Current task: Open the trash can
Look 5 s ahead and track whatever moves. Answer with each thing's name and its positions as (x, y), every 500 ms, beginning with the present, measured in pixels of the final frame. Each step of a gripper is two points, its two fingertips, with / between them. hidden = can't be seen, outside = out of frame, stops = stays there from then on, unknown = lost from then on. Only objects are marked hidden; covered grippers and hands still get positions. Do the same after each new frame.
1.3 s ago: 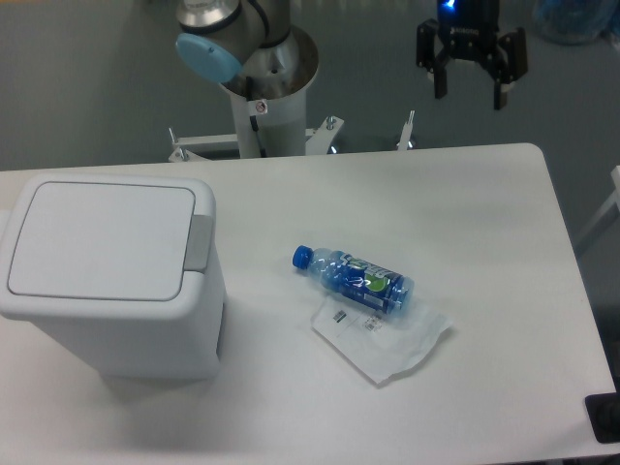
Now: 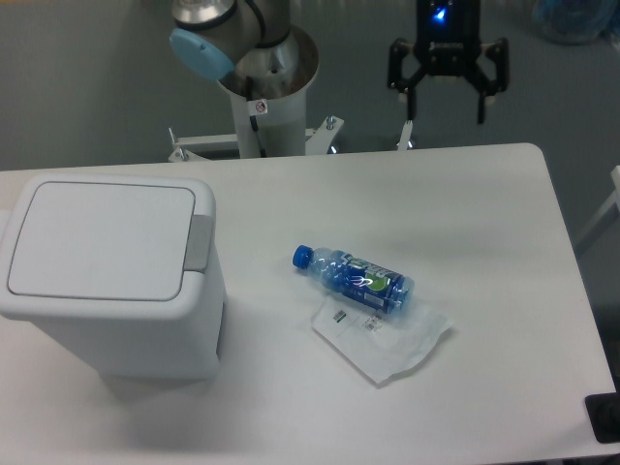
white trash can lid: (102, 240) (102, 240) (102, 240) (102, 240) (102, 240) (102, 240) (102, 240) (95, 237) (65, 225) (34, 212) (17, 205)
gripper: (480, 120)/(416, 117) (420, 154)/(353, 153) (350, 186)/(279, 181) (290, 241)/(217, 230) (272, 255)/(200, 241) (275, 260)/(204, 247) (277, 260)/(206, 247) (277, 260)/(207, 247) (278, 261)/(207, 248) (278, 262)/(208, 249) (294, 241)/(217, 227)

